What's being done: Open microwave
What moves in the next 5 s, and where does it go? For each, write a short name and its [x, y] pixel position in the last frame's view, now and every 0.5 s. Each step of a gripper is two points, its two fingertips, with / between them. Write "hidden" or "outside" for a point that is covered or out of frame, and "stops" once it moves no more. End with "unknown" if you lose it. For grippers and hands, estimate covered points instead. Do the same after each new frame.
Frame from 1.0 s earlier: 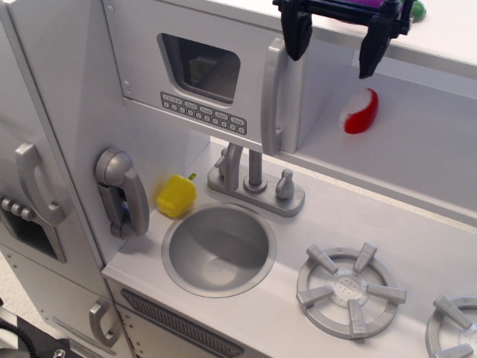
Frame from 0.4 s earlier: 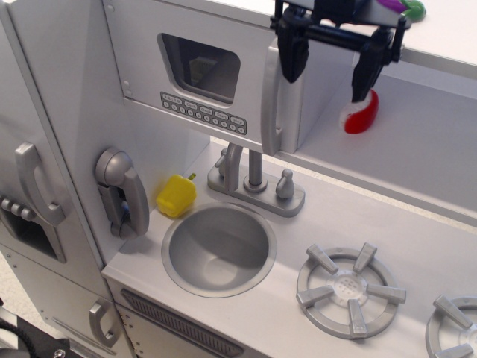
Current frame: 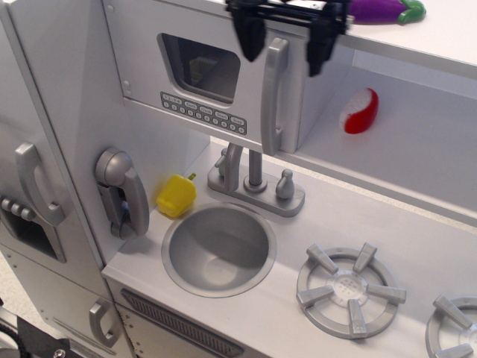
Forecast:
white microwave door: [206, 76] [206, 76] [206, 76] [206, 77] [202, 81] [186, 93] [184, 94] [184, 94] [184, 94] [169, 101] [145, 112]
black gripper: [251, 60]/[314, 75] [246, 58]/[307, 72] [240, 55]/[300, 69] [252, 60]/[287, 69] [251, 70]/[271, 76] [190, 84]/[224, 100] [145, 65]/[206, 98] [255, 90]/[319, 120] [293, 66]/[356, 88] [231, 77]/[288, 100] [165, 85]/[218, 110]

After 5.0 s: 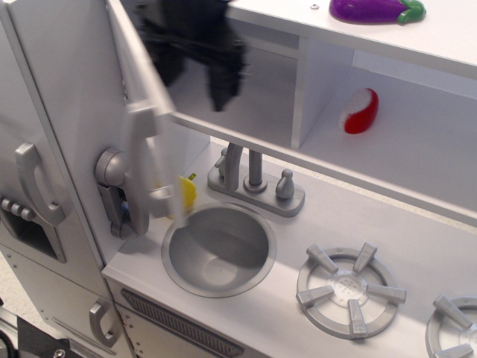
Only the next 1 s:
white microwave door: [145, 112] [101, 119] [75, 124]
black gripper: [165, 85]/[218, 110] [117, 84]/[167, 109] [91, 53]/[141, 76]

